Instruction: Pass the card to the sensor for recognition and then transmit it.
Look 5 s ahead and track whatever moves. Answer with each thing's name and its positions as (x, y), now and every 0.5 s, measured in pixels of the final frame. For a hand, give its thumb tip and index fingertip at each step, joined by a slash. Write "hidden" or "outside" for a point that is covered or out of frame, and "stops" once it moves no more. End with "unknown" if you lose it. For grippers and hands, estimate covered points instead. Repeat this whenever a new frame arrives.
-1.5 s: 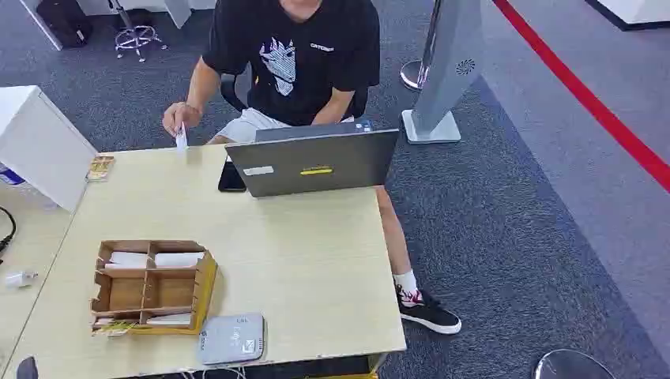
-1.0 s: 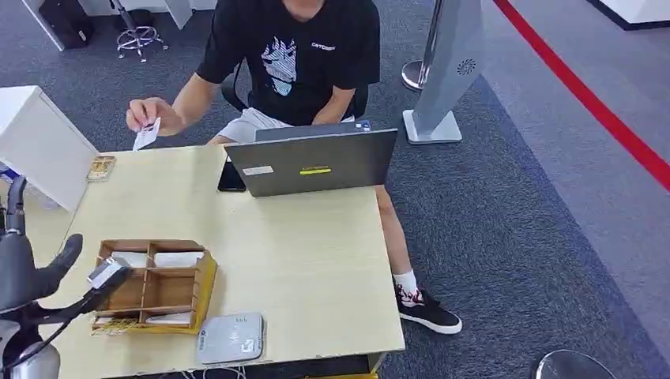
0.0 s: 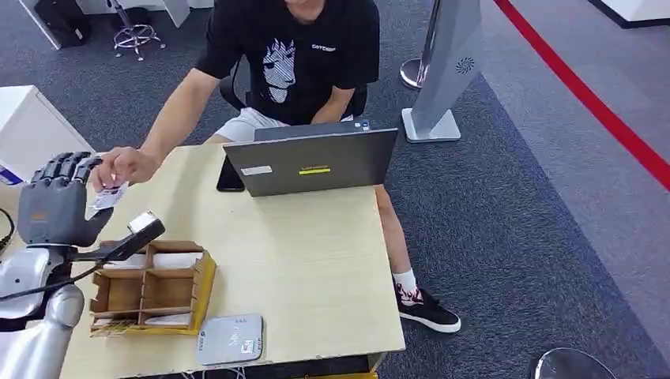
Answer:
white ID card: (110, 196) (171, 214) (232, 233) (252, 284) (257, 330) (247, 325) (248, 331) (237, 322) (181, 274) (141, 254) (150, 217)
robot hand: (109, 208)/(99, 160) (171, 223)/(167, 191) (234, 237)/(235, 222) (254, 288)/(257, 275) (260, 336)/(263, 322) (250, 335)/(252, 321) (249, 339)/(251, 326) (238, 331)/(240, 316) (180, 283)/(181, 269) (144, 260)/(141, 246) (149, 254)/(142, 225)
human hand: (120, 181)/(108, 185) (127, 187)/(117, 192) (133, 193)/(127, 200) (148, 207)/(120, 218) (163, 222)/(120, 236) (162, 223)/(149, 235) (145, 201)/(134, 209) (139, 202)/(127, 214) (166, 217)/(126, 255) (162, 246)/(133, 246) (166, 206)/(140, 220)

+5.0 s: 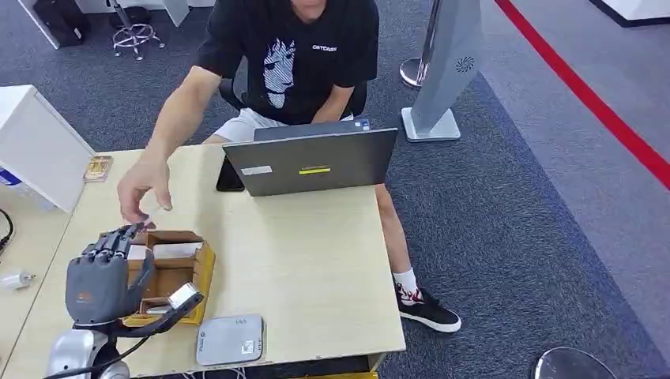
white ID card: (150, 217) (151, 198) (152, 179) (153, 164) stops
yellow card packet: (99, 168) (99, 168) (99, 168) (100, 168) (116, 168) (178, 188) (169, 298) (169, 313) stops
robot hand: (149, 254)/(142, 225) (148, 290)/(150, 253) (146, 326)/(158, 281) (141, 351)/(156, 298) (120, 339)/(116, 277) (111, 348)/(95, 286) (103, 347)/(86, 286) (102, 345)/(95, 285) (111, 347)/(108, 287) (125, 338)/(125, 286) (116, 327)/(117, 303)
human hand: (166, 206)/(140, 220) (174, 179)/(154, 190) (182, 152)/(167, 160) (172, 137)/(162, 142) (121, 163)/(112, 165) (177, 181)/(169, 189) (169, 295)/(154, 304) (179, 270)/(168, 286) (210, 132)/(202, 133) (231, 141)/(222, 144) (233, 141)/(225, 144)

